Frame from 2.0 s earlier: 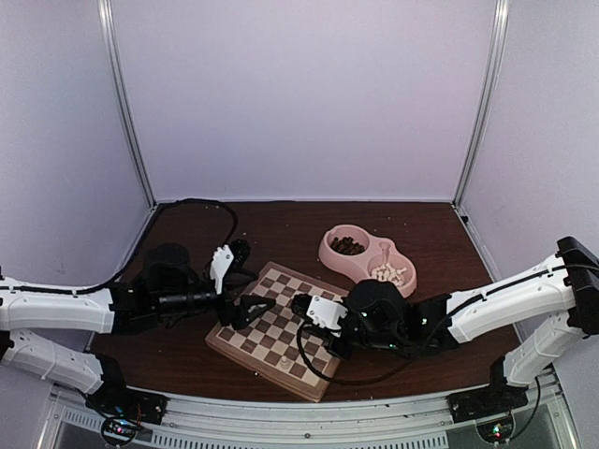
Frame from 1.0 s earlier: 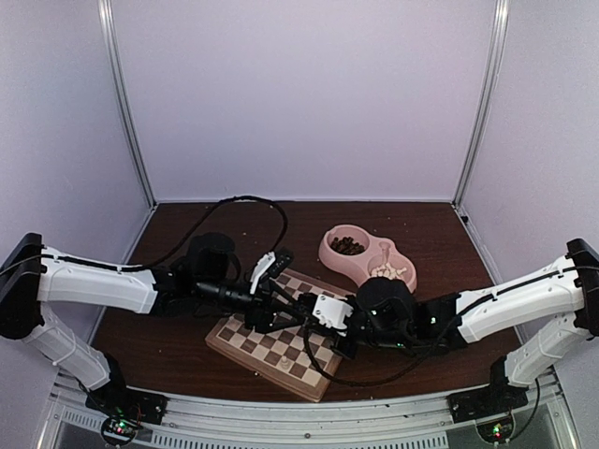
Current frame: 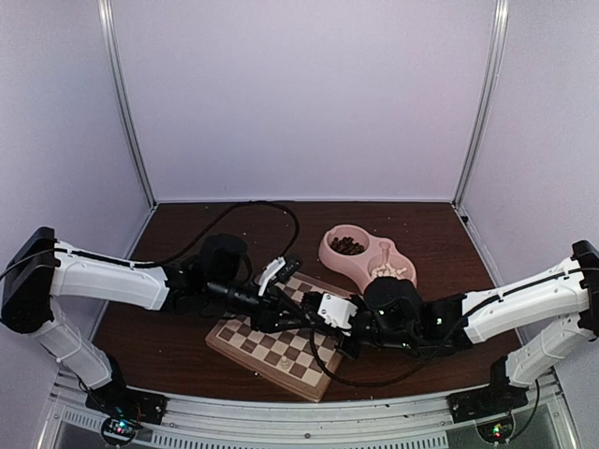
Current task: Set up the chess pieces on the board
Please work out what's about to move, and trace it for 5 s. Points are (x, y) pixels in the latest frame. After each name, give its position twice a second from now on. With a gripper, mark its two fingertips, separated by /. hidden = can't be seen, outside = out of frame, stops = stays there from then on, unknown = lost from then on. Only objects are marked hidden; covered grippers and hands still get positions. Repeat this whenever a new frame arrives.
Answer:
white chess rook: hidden hidden (312, 319) (308, 321) (307, 320) (306, 318) (305, 318) (301, 318) (295, 313) hidden hidden
robot's left gripper: (304, 316)/(308, 325) (307, 319)/(308, 322) (304, 314)/(304, 317) (301, 316)/(301, 320) (301, 313)/(300, 317) (301, 313)/(300, 317) (301, 313)/(300, 318) (286, 289)/(287, 318) (255, 271)/(270, 303) (236, 259)/(256, 288) (189, 250)/(223, 264)
robot's right gripper: (309, 327)/(311, 322) (310, 326)/(311, 321) (308, 336)/(315, 315) (311, 330)/(315, 310) (308, 330)/(310, 318) (309, 325)/(309, 320) (309, 326)/(310, 321) (305, 323)/(306, 319) (308, 321)/(310, 317) (332, 338)/(334, 333) (318, 365)/(319, 360)

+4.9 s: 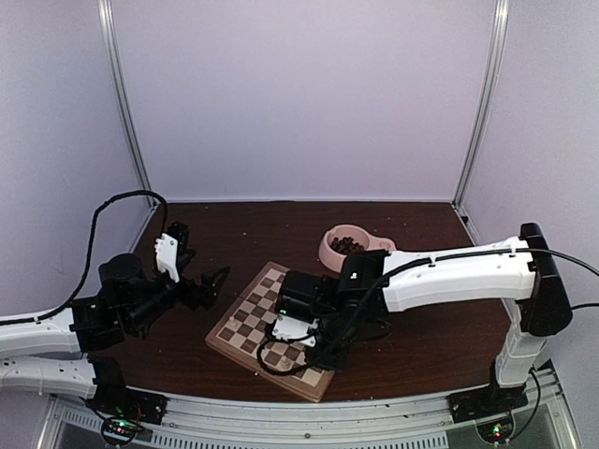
robot's left gripper: (195, 251)/(228, 267) (177, 250)/(211, 257) (181, 254)/(215, 262) (184, 256)/(218, 265) (185, 256)/(218, 265) (187, 257)/(220, 267) (189, 258)/(221, 268) (206, 260)/(236, 275) (242, 274)/(263, 297) (255, 286)/(274, 312) (242, 282)/(266, 308)
robot's right gripper: (318, 362)/(319, 357) (324, 369)/(325, 364) (321, 375)/(322, 370) (319, 376)/(320, 368) (316, 375)/(317, 370) (313, 375)/(313, 370) (308, 379)/(311, 360) (326, 305)/(339, 285) (367, 283)/(392, 267) (385, 265)/(408, 258) (371, 246)/(399, 239)

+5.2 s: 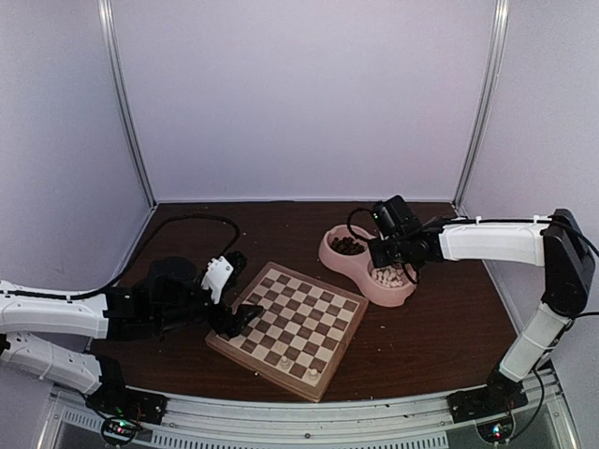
robot's right gripper: (376, 250)/(397, 244) (383, 257)/(394, 253) (385, 263)/(392, 260) (385, 265)/(392, 263) (388, 262)/(392, 261) (390, 245)/(397, 242) (392, 251)/(400, 249) (386, 262)/(395, 259) (386, 268)/(398, 265) (386, 276)/(400, 272) (393, 277)/(398, 275)

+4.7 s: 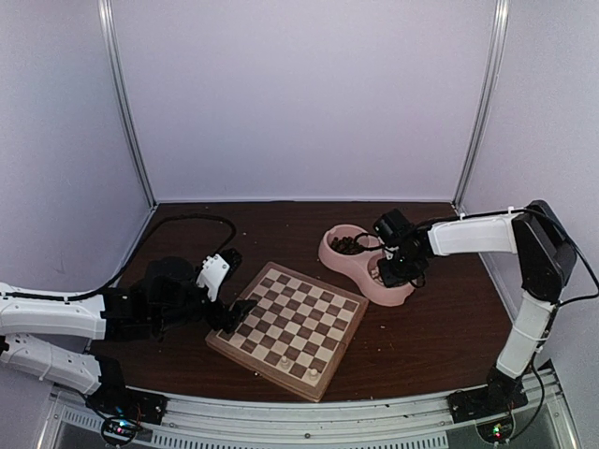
white chess knight: hidden hidden (394, 275) (368, 274) (325, 306) (315, 323) hidden hidden hidden hidden (309, 345)
robot's left gripper: (229, 277)/(255, 303) (229, 277)/(255, 302) (228, 276)/(254, 302) (228, 276)/(254, 302) (238, 283)/(260, 312) (240, 284)/(262, 312) (240, 285)/(262, 313) (242, 287)/(263, 316) (242, 287)/(263, 316) (240, 285)/(262, 314) (238, 283)/(261, 312)
robot's right gripper: (387, 279)/(399, 275) (395, 272)/(401, 271) (395, 262)/(400, 261) (367, 264)/(372, 262) (321, 299)/(325, 296) (307, 320)/(311, 315) (305, 328)/(313, 314) (309, 320)/(319, 304) (319, 320)/(324, 312) (315, 323)/(317, 318) (305, 338)/(310, 324)

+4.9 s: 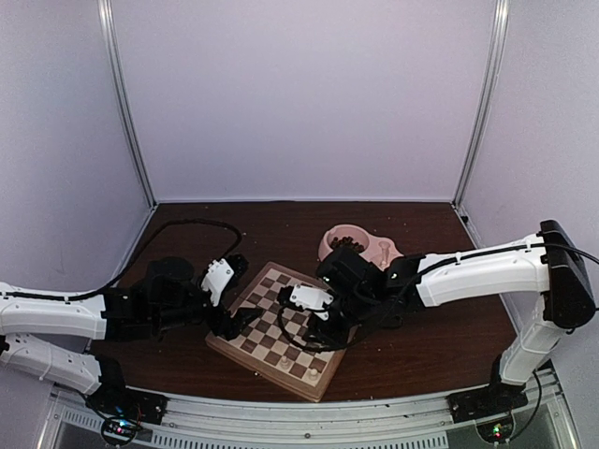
white chess knight: (308, 346) (316, 338) hidden hidden hidden (305, 363) (301, 367) stops
robot's right gripper: (305, 339)/(309, 325) (314, 332)/(321, 319) (320, 320)/(327, 309) (320, 321)/(322, 319) (310, 334)/(311, 332) (305, 360)/(306, 357) (301, 365)/(301, 363) (298, 368)/(298, 365) (296, 375)/(299, 358) (312, 346)/(318, 326) (356, 282)/(391, 256)

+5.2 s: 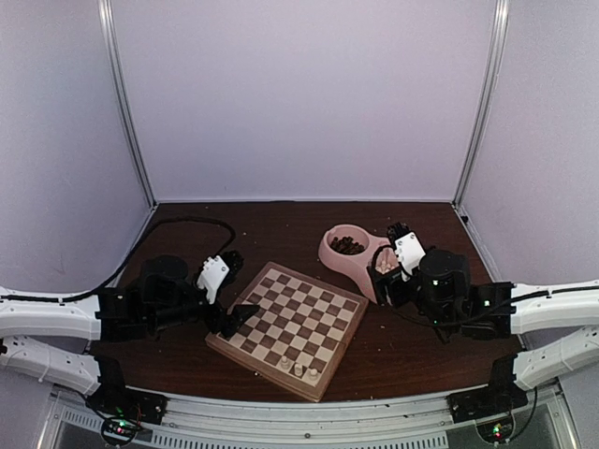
robot's left gripper: (235, 279)/(258, 308) (234, 279)/(258, 307) (234, 277)/(258, 305) (226, 268)/(252, 296) (226, 270)/(251, 298) stops
robot's right gripper: (369, 270)/(407, 250) (379, 247)/(417, 237) (379, 254)/(396, 251) (385, 267)/(396, 265) (383, 271)/(393, 269) (388, 267)/(394, 266) (382, 259)/(391, 258) (389, 266)/(398, 265) (385, 266)/(396, 267) (382, 259)/(395, 260) (377, 263)/(389, 262)

